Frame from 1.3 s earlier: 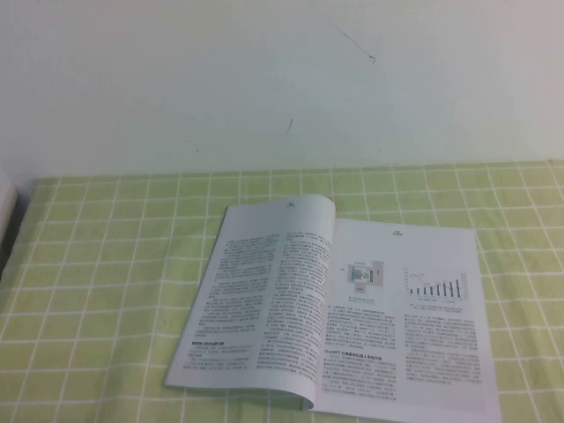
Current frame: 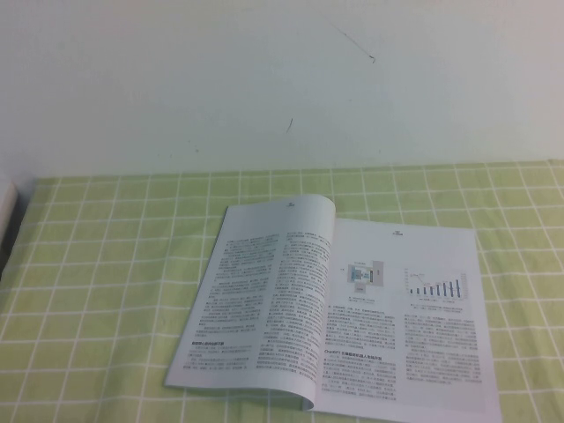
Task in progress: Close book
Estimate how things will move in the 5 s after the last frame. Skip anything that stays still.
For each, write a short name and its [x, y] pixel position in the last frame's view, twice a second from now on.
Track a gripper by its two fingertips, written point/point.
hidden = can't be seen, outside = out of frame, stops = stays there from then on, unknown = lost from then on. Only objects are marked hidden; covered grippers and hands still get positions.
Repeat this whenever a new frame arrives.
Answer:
magazine with portrait cover: [336, 309] [336, 309] [336, 309] [336, 309] [336, 309] [336, 309] [336, 309] [334, 307] [333, 307] [353, 307] [386, 314]
left gripper: outside outside outside outside [39, 312]/[33, 292] [114, 296]/[111, 278] [208, 276]/[209, 260] [215, 300]/[218, 288] [215, 305]/[217, 293] [248, 313]/[250, 301] [340, 304]/[343, 292]

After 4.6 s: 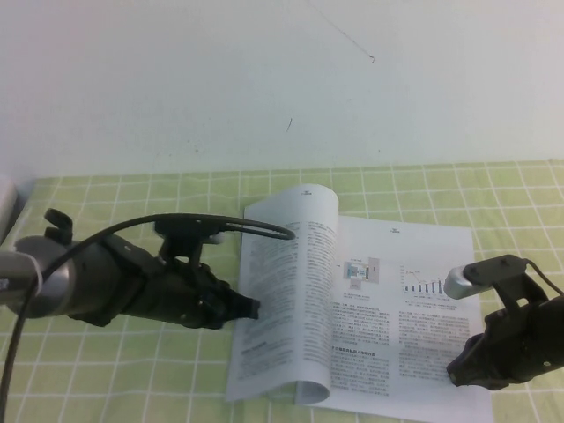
magazine with portrait cover: [358, 308] [393, 315] stops
left gripper: [256, 315]/[259, 303] [360, 301]/[364, 289] [248, 243]/[255, 229] [93, 270]/[98, 250] [38, 358]/[36, 343] outside outside outside outside outside outside

